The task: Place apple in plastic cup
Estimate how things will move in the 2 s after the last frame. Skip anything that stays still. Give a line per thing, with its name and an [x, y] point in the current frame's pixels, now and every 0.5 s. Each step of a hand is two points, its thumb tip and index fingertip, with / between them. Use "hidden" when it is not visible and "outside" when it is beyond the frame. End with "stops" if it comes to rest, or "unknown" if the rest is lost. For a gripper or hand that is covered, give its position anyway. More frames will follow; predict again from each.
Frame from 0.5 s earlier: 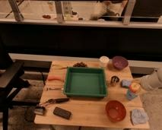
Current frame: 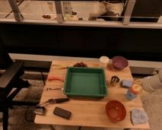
red-yellow apple: [136, 89] [135, 89] [135, 89] [134, 91] [133, 93]
human hand: [138, 94]/[132, 84] [137, 94]/[132, 84] [137, 95]/[131, 85] [138, 97]/[134, 87] [138, 99]/[136, 89]

